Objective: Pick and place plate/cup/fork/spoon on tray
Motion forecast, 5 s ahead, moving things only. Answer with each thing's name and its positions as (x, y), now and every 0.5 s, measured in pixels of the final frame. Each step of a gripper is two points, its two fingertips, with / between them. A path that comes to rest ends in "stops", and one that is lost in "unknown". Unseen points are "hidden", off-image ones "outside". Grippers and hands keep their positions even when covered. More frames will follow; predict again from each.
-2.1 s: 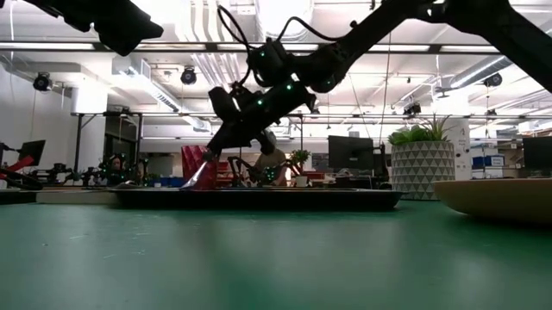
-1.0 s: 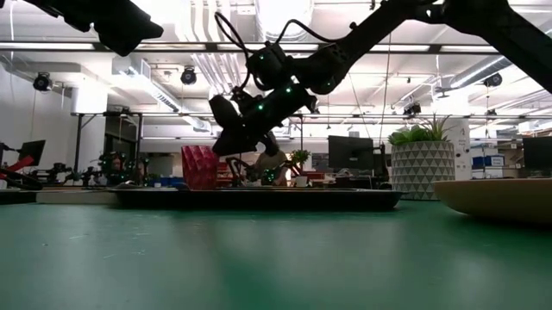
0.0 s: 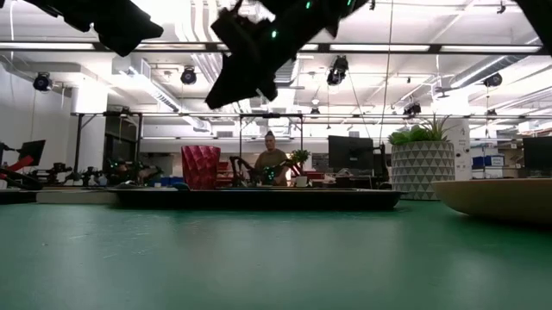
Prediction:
robot's left gripper: (159, 28)/(150, 18) (173, 68)/(172, 65) (196, 168)/(196, 168) (194, 181)/(194, 181) (196, 179)/(196, 179) (192, 183)/(192, 183) (194, 180)/(194, 180) (191, 184)/(191, 184) (193, 180)/(193, 180) (209, 128)/(209, 128) (219, 88)/(219, 88)
robot's right gripper: (206, 74)/(208, 76) (233, 93)/(233, 93) (267, 49)/(267, 49) (274, 51)/(274, 51) (274, 51)/(274, 51) (274, 51)/(274, 51) (274, 52)/(274, 52) (274, 53)/(274, 53) (274, 53)/(274, 53) (277, 62)/(277, 62) (282, 79)/(282, 80)

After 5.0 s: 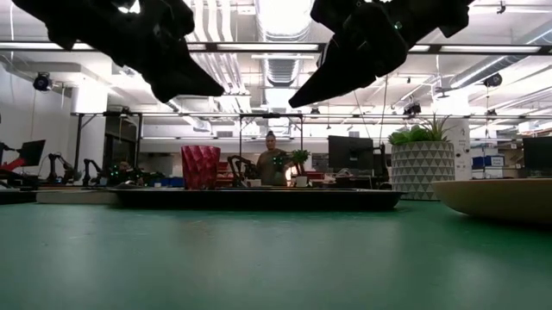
robot's left gripper: (219, 88)/(219, 88) (218, 113)/(218, 113) (207, 124)/(207, 124) (202, 104)/(202, 104) (204, 119)/(204, 119) (200, 154)/(200, 154) (206, 173)/(206, 173) (202, 184)/(202, 184) stops
robot's right gripper: (282, 79)/(282, 80) (284, 77)/(284, 77) (284, 58)/(284, 58) (287, 50)/(287, 50) outside outside outside stops

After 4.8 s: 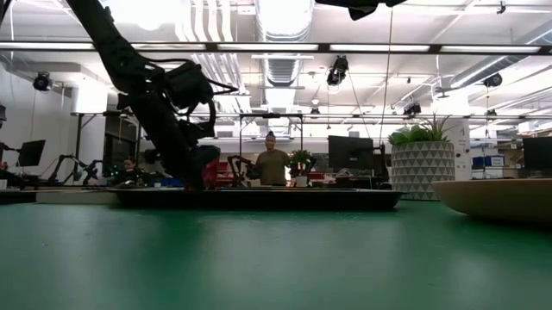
robot's left gripper: (201, 185)/(201, 185) (201, 186)/(201, 186) (190, 178)/(190, 178) (195, 189)/(195, 189) (196, 193)/(196, 193) (202, 183)/(202, 183) (183, 163)/(183, 163) (192, 181)/(192, 181) (209, 140)/(209, 140) (198, 71)/(198, 71) (204, 53)/(204, 53)
robot's right gripper: outside outside outside outside outside outside outside outside outside (333, 13)/(333, 13) (472, 75)/(472, 75)

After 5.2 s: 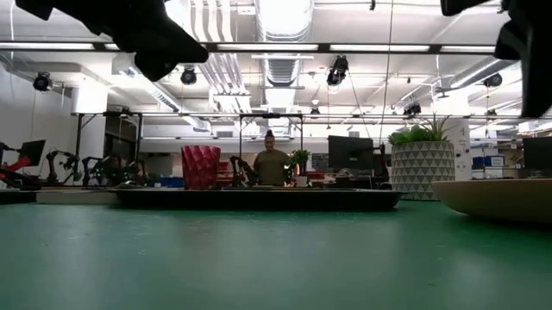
tan round plate: (542, 201) (541, 200) (540, 200) (521, 199) (469, 184) (405, 153) (341, 121) (297, 126) (288, 165) (289, 174) (289, 183)
robot's left gripper: (204, 54)/(204, 54) (203, 54)/(203, 54) (203, 54)/(203, 54) (203, 54)/(203, 54) (203, 54)/(203, 54) (203, 54)/(203, 54) (203, 54)/(203, 54) (204, 45)/(204, 45) (199, 34)/(199, 34) stops
robot's right gripper: (520, 109)/(520, 109) (531, 141)/(529, 144) (522, 155)/(510, 164) (513, 231)/(508, 227) (528, 199)/(528, 199) outside (361, 0)/(361, 0) (278, 117)/(278, 117) (266, 147)/(266, 147) (265, 159)/(266, 158) (262, 144)/(266, 144)

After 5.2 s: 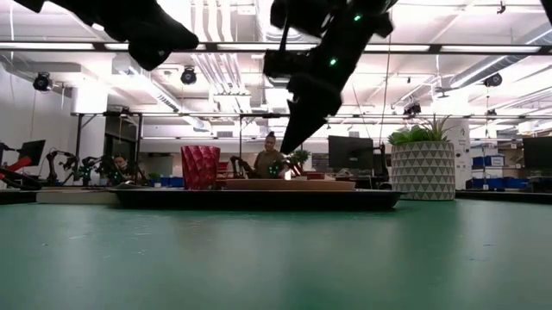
robot's left gripper: (194, 40)/(194, 40) (168, 37)/(168, 37) (130, 52)/(130, 52) (117, 59)/(117, 59) (116, 62)/(116, 62) (116, 64)/(116, 64) (116, 66)/(116, 66) (116, 69)/(116, 69) (118, 76)/(118, 76) (119, 86)/(119, 86) (119, 104)/(119, 104)
robot's right gripper: (267, 135)/(270, 135) (285, 107)/(285, 108) (343, 72)/(341, 74) (388, 61)/(386, 64) (416, 67)/(413, 69) (431, 67)/(428, 69) (439, 75)/(435, 77) (440, 83)/(437, 85) (433, 94)/(430, 96) stops

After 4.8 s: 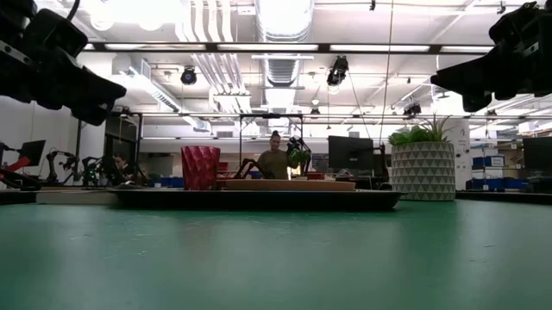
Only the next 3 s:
robot's left gripper: (120, 96)/(120, 96) (119, 114)/(119, 114) (117, 129)/(117, 129) (115, 142)/(115, 142) (112, 152)/(112, 152) (109, 164)/(109, 164) (106, 175)/(106, 175)

